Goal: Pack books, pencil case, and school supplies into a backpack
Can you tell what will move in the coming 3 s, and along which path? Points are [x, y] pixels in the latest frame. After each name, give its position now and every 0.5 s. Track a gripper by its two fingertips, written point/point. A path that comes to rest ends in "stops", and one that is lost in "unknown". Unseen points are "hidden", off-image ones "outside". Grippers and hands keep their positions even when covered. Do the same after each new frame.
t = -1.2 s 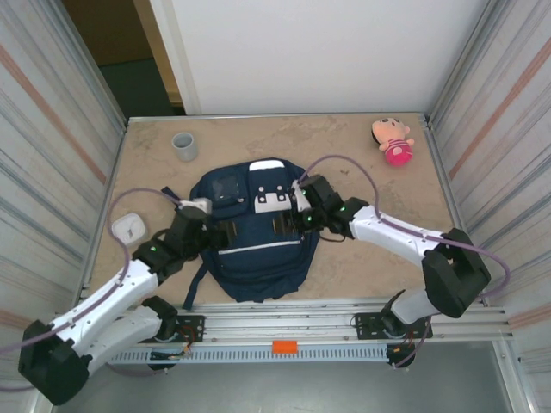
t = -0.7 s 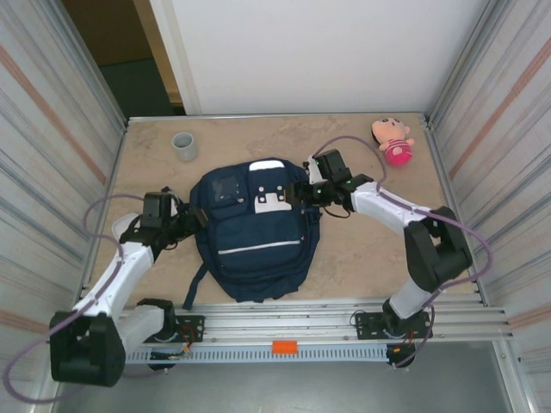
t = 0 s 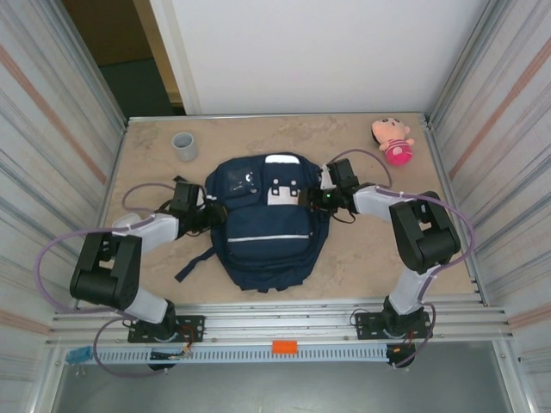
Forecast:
navy blue backpack: [268, 219] [293, 212] stops
robot's left gripper: [216, 220]/[225, 215] [240, 206]/[250, 202] [185, 177]/[214, 171] [161, 206]/[193, 207] [167, 204]/[197, 206] [160, 191]/[190, 190] [160, 192]/[190, 191]
robot's right gripper: [301, 200]/[311, 203] [329, 195]/[338, 200] [352, 160]/[378, 168] [389, 193]/[418, 203] [378, 197]/[405, 204] [367, 192]/[395, 195] [367, 192]/[395, 195]

